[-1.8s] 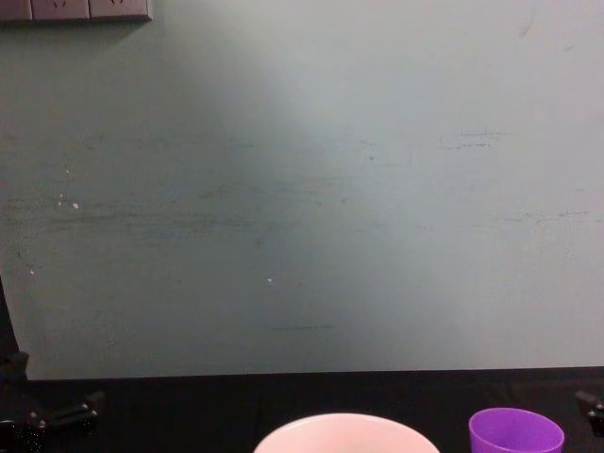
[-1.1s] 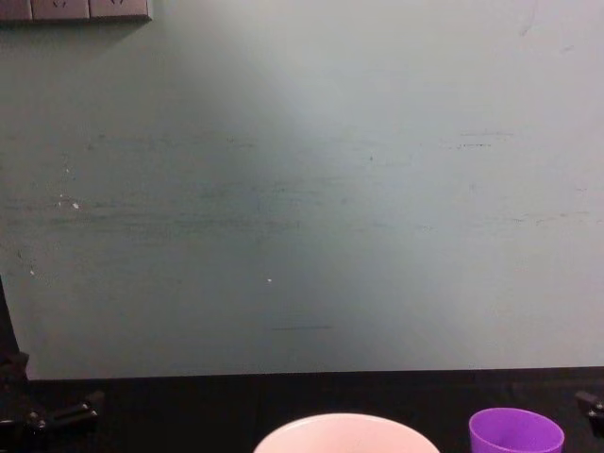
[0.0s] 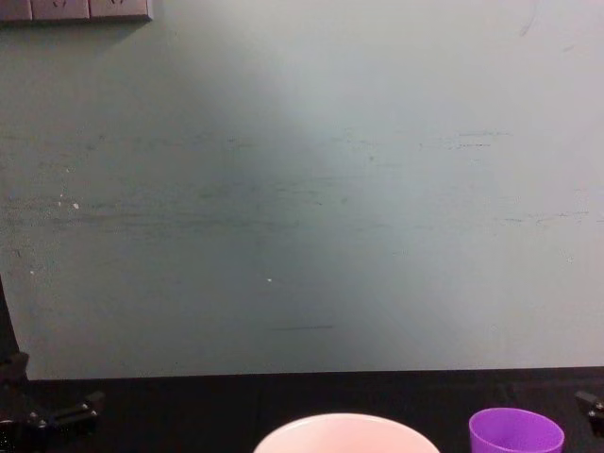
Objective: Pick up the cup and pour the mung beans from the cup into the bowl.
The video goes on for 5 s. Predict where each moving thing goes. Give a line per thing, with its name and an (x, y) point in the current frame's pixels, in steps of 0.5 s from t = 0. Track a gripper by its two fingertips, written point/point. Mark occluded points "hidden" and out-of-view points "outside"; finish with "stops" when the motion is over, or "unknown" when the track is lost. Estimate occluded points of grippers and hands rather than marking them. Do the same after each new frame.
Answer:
right gripper: (579, 399)/(602, 369) (587, 397)/(602, 367) outside outside outside (514, 451)/(573, 441) (486, 451)/(546, 431) (469, 451)/(531, 423) (463, 451)/(526, 416) (464, 451)/(526, 416) (469, 446)/(522, 420)

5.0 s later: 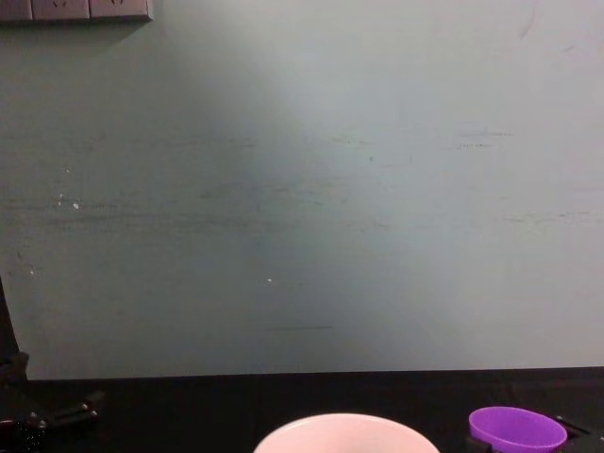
purple plastic cup: (517, 437) (517, 437) (545, 347) (557, 261) (563, 177) stops
right gripper: (469, 446)/(522, 420) (469, 446)/(522, 420) (497, 321)/(549, 305) (509, 227)/(561, 216) (518, 141)/(569, 134) stops

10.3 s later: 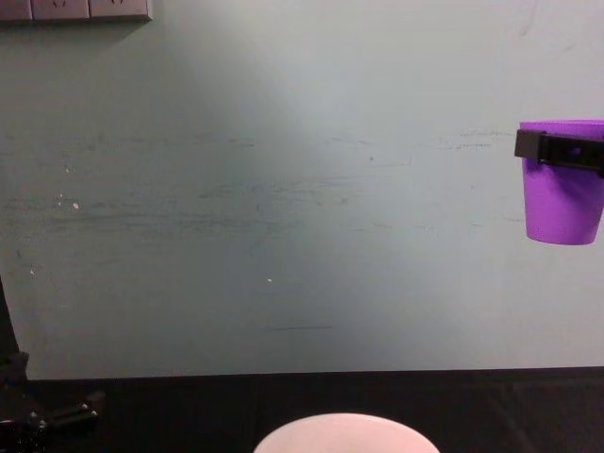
purple plastic cup: (563, 179) (563, 179) (563, 179) (562, 181) (500, 214) (473, 292) (451, 316) (438, 334) (431, 350) (426, 365) (422, 368)
mung beans: hidden hidden hidden hidden hidden hidden hidden (452, 354) (446, 363) (436, 378) (428, 384)
right gripper: (518, 143)/(569, 136) (518, 143)/(569, 136) (518, 143)/(569, 136) (516, 144)/(567, 138) (453, 182)/(501, 171) (422, 279)/(466, 244) (406, 337)/(432, 270) (403, 372)/(414, 290) (404, 394)/(403, 308) (404, 411)/(391, 325) (401, 414)/(384, 329)

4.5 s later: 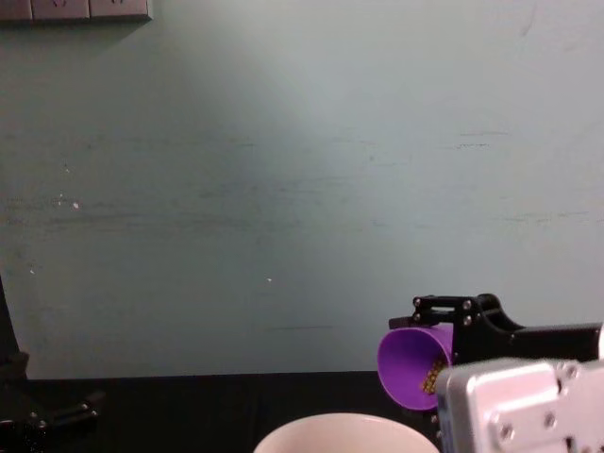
purple plastic cup: (426, 365) (422, 368) (420, 369) (422, 363) (424, 354) (423, 343) (423, 332) (429, 317) (464, 273) (490, 274) (489, 269)
mung beans: (436, 378) (428, 384) (421, 388) (416, 391) (410, 394) hidden hidden hidden hidden hidden hidden
right gripper: (404, 411)/(391, 325) (401, 414)/(384, 329) (400, 414)/(379, 332) (401, 410)/(379, 329) (401, 404)/(375, 328) (400, 392)/(371, 324) (400, 380)/(371, 315) (407, 366)/(384, 288) (421, 298)/(454, 233) (441, 257)/(488, 227) (440, 251)/(487, 223)

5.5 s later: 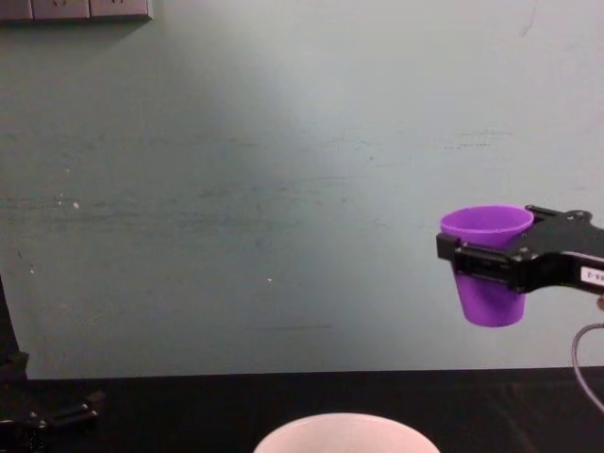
purple plastic cup: (489, 264) (541, 295) (533, 375) (517, 410) (508, 422) (505, 426) (503, 428) (502, 430) stops
right gripper: (440, 244)/(487, 218) (497, 265)/(547, 251) (490, 347)/(541, 327) (473, 398)/(523, 373) (463, 418)/(513, 390) (460, 424)/(510, 395) (459, 428)/(510, 397) (458, 430)/(512, 396) (462, 417)/(516, 384) (472, 383)/(529, 354) (483, 348)/(541, 324)

